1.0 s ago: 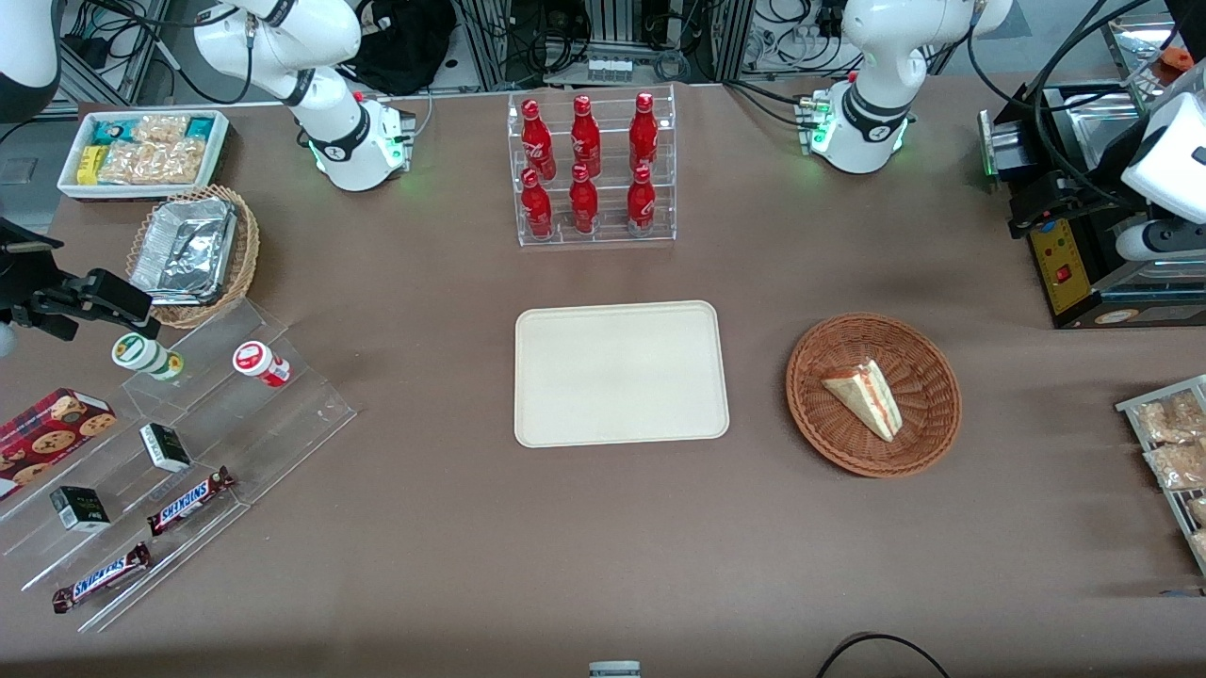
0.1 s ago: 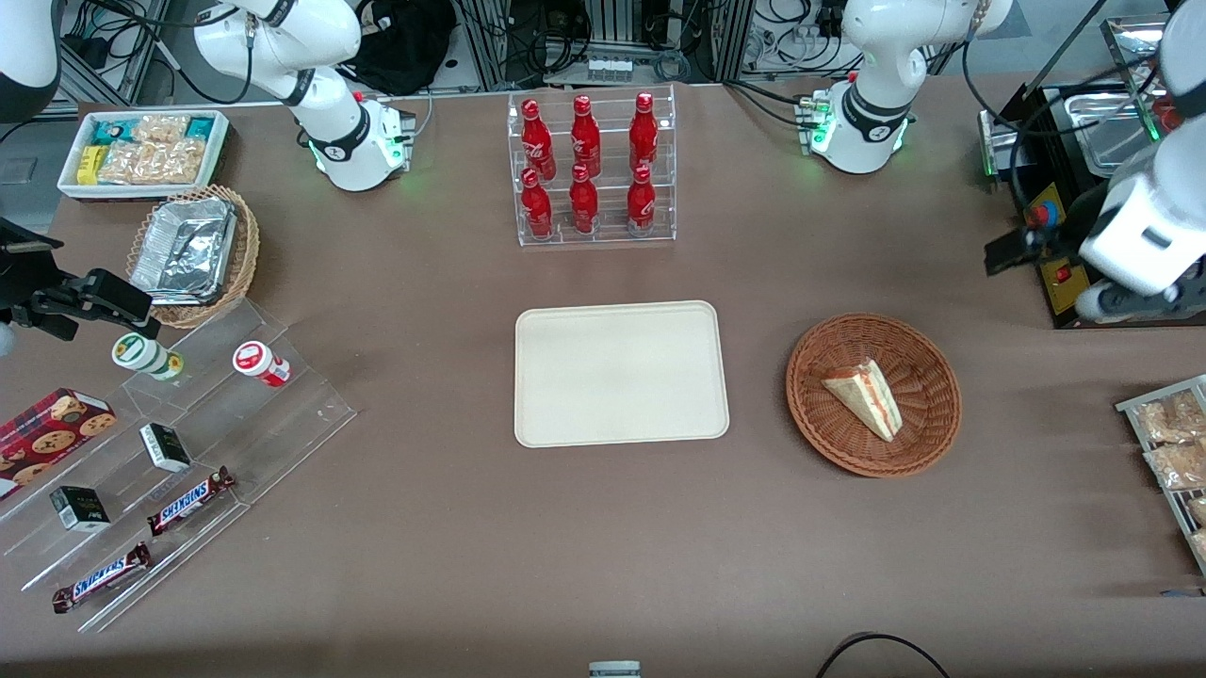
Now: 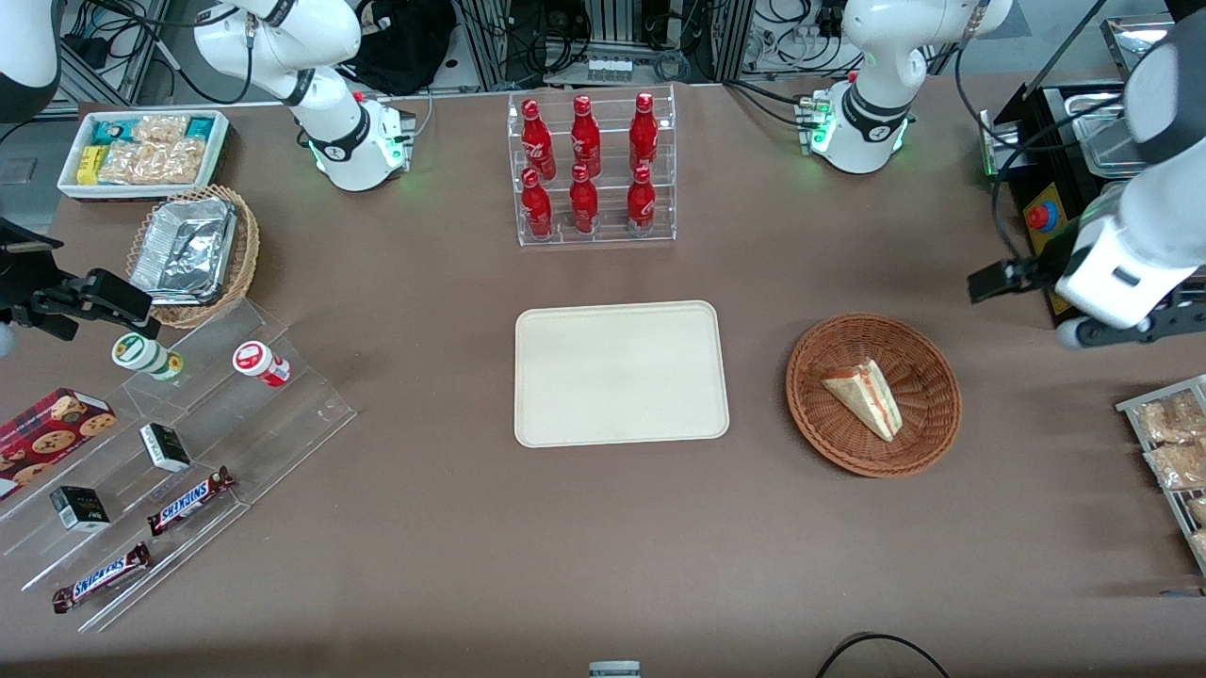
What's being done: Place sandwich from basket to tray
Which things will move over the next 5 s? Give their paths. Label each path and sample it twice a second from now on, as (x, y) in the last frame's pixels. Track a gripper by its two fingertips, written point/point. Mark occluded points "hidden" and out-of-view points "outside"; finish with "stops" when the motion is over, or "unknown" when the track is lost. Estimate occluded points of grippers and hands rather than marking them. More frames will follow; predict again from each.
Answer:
triangular sandwich: (867, 397) (867, 397) (867, 397) (867, 397) (867, 397) (867, 397) (867, 397) (870, 394) (874, 390) (758, 380) (668, 372)
gripper: (976, 295)/(1047, 283) (904, 350)/(957, 321) (874, 371)/(913, 337) (857, 374)/(895, 342) (850, 377)/(890, 349) (848, 388)/(887, 360) (842, 394)/(879, 368) (858, 392)/(867, 386) (877, 373)/(885, 369) (744, 342)/(752, 341) (660, 333)/(668, 333)

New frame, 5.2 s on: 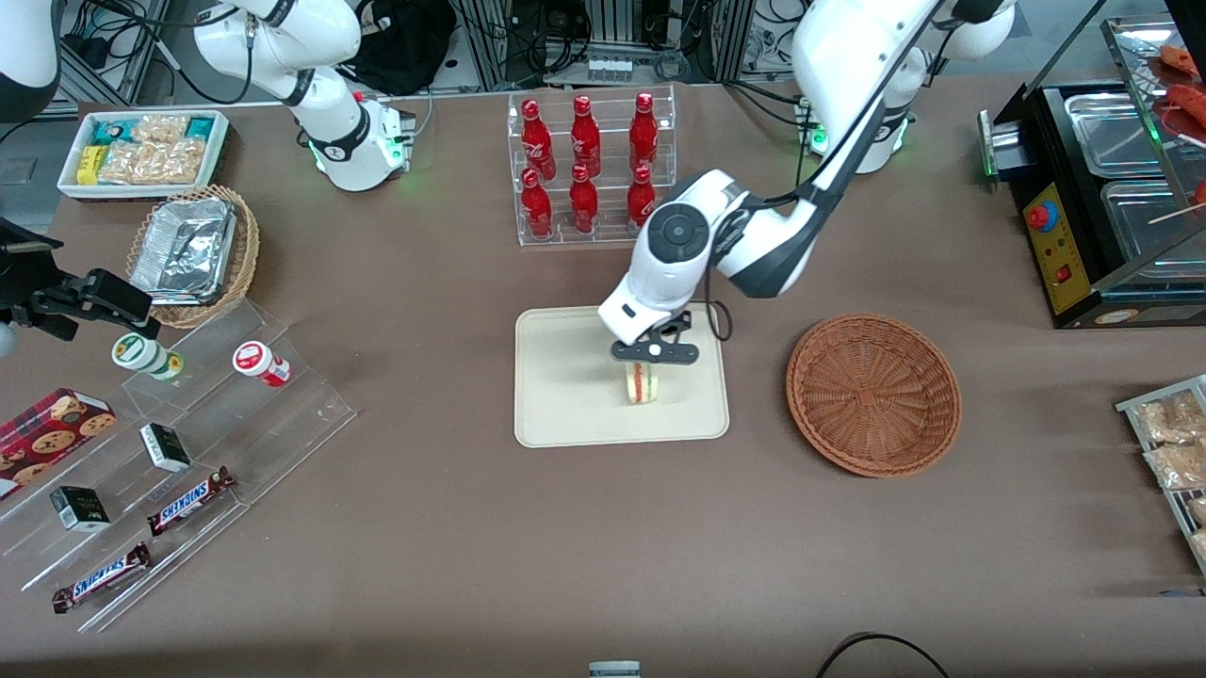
triangular sandwich: (641, 369) (626, 358) stops
gripper: (639, 337)/(647, 337) (620, 328)/(627, 329) (616, 330)/(629, 331) (594, 331)/(641, 330) (680, 286)/(740, 271) (839, 251)/(908, 235) (928, 240)/(1000, 228) (977, 242)/(1052, 231) (979, 239)/(1059, 235) (987, 260)/(1067, 254) (990, 271)/(1069, 265)

